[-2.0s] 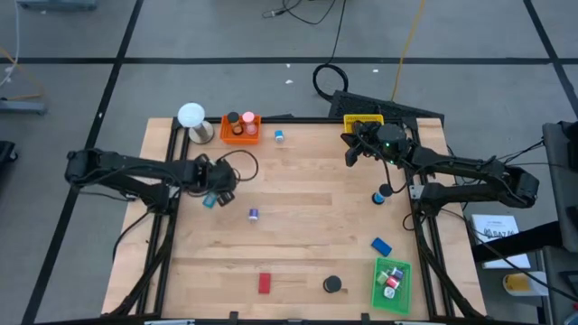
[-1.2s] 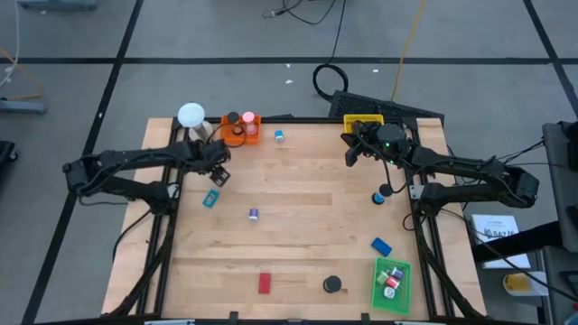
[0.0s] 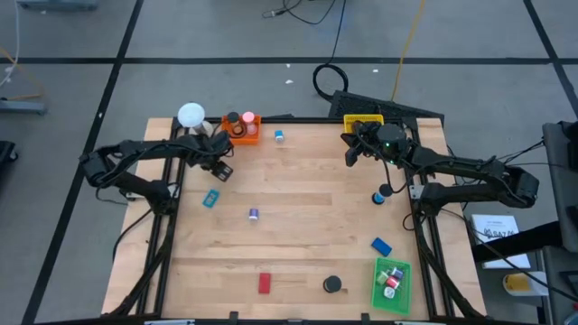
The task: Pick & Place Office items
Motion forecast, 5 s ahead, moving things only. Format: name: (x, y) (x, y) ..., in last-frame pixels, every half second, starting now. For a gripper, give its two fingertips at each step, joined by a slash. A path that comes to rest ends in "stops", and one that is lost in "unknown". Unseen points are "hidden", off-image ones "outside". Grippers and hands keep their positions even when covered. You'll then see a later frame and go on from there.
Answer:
light green thread spool: hidden hidden (288, 200) (295, 202) (304, 205) (312, 208) stops
robot's left gripper: (210, 162)/(218, 168) (230, 161)/(236, 166) (283, 190)/(285, 198) (306, 198)/(307, 207) (313, 202)/(314, 212) (312, 203)/(313, 212) (311, 201)/(312, 213) (305, 203)/(305, 213) (274, 201)/(274, 205) (258, 201)/(258, 203) (259, 201)/(259, 203)
robot's right gripper: (341, 135)/(341, 134) (341, 135)/(341, 134) (341, 135)/(341, 134) (341, 135)/(341, 134) (341, 135)/(341, 134) (341, 135)/(341, 134) (341, 135)/(341, 134) (341, 135)/(341, 134) (341, 135)/(341, 135) (340, 130)/(340, 130) (330, 150)/(330, 150)

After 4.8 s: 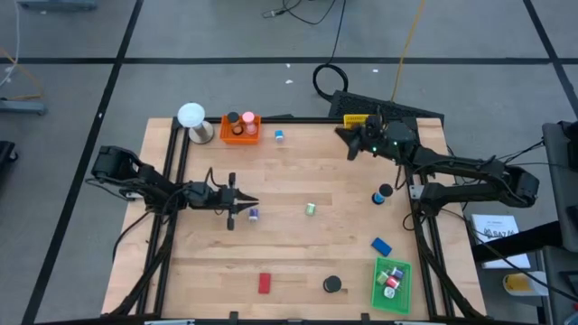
robot's right gripper: (335, 129)/(335, 129) (329, 172)/(329, 171) (313, 206)/(317, 196) (308, 216)/(313, 199) (306, 216)/(310, 202) (308, 213)/(310, 205) (336, 236)/(338, 228) (376, 279)/(378, 270) (393, 298)/(398, 291) (393, 300)/(398, 293) (388, 300)/(396, 290)

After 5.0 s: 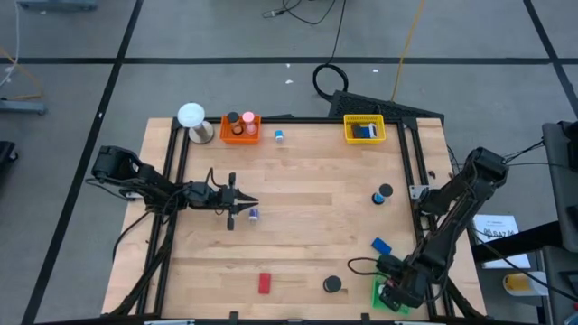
green plastic basket: (391, 285) (391, 285) (392, 285) (392, 285) (391, 285) (384, 284) (379, 282) (383, 285) (389, 289) stops
robot's left gripper: (259, 201)/(259, 203) (259, 201)/(259, 203) (259, 201)/(259, 203) (259, 201)/(259, 203) (259, 201)/(259, 203) (259, 201)/(259, 203) (259, 201)/(259, 203) (259, 201)/(259, 203) (259, 201)/(259, 203) (263, 222)/(263, 224) (256, 238)/(256, 239)
robot's right gripper: (388, 300)/(396, 290) (382, 291)/(383, 290) (382, 295)/(382, 295) (387, 300)/(387, 300) (390, 290)/(390, 290) (387, 289)/(387, 289) (358, 268)/(358, 268) (361, 273)/(361, 273) (368, 271)/(368, 270) (342, 250)/(342, 249) (311, 222)/(311, 221)

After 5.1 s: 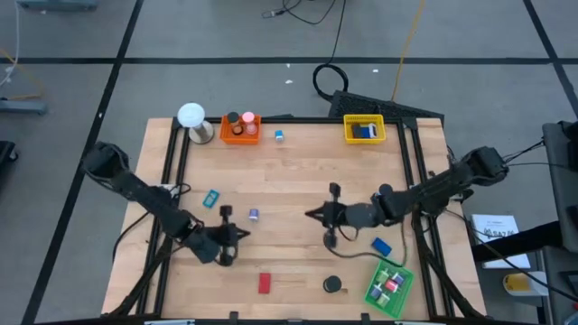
teal rectangular block: (210, 199) (210, 199) (210, 199) (210, 199) hidden (260, 192) (282, 193) (298, 195) stops
robot's left gripper: (252, 233)/(252, 234) (222, 207)/(224, 211) (204, 191)/(214, 199) (205, 193)/(215, 202) (212, 202)/(218, 209) (228, 196)/(232, 204) (286, 190)/(288, 198) (300, 191)/(301, 199) (286, 186)/(287, 197) (260, 193)/(260, 193) (255, 190)/(255, 194)
robot's right gripper: (306, 214)/(306, 214) (296, 189)/(296, 189) (297, 190)/(297, 189) (297, 190)/(297, 190) (297, 190)/(297, 190) (297, 190)/(297, 190) (302, 198)/(302, 198) (305, 201)/(305, 200) (306, 201)/(306, 200) (305, 200)/(305, 200) (305, 185)/(305, 184)

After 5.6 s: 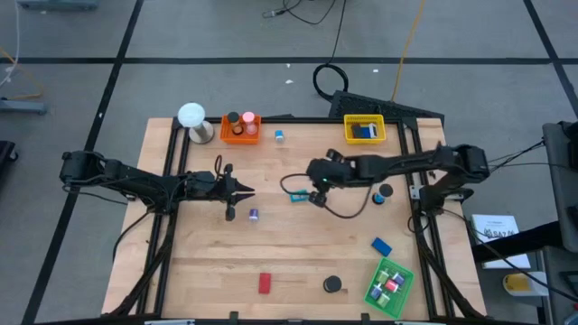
teal rectangular block: (299, 196) (299, 196) (299, 196) (299, 195) (306, 183) (331, 147) hidden hidden hidden hidden hidden
robot's right gripper: (311, 178)/(312, 176) (302, 195)/(303, 185) (296, 202)/(297, 189) (297, 202)/(297, 192) (302, 191)/(303, 183) (333, 145)/(339, 139) (357, 116)/(364, 112) (369, 123)/(376, 121) (367, 129)/(375, 126) (369, 122)/(377, 120) (354, 129)/(355, 128)

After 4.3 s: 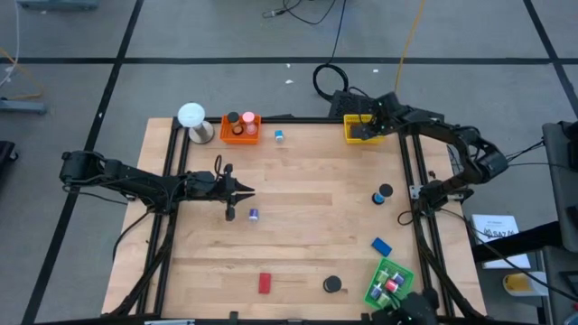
purple thread spool: (254, 215) (254, 215) (254, 215) (254, 215) hidden hidden hidden hidden (254, 215) (261, 216) (281, 215)
robot's left gripper: (255, 190)/(255, 194) (255, 190)/(255, 194) (255, 190)/(255, 194) (257, 190)/(257, 193) (268, 208)/(268, 212) (283, 216)/(283, 220) (278, 218)/(278, 221) (262, 207)/(266, 214) (252, 204)/(261, 216) (254, 211)/(259, 219) (288, 211)/(289, 219)
robot's right gripper: (367, 128)/(376, 125) (367, 119)/(368, 118) (341, 138)/(341, 137) (333, 153)/(333, 153) (338, 160)/(338, 160) (337, 168)/(337, 168) (330, 169)/(330, 169) stops

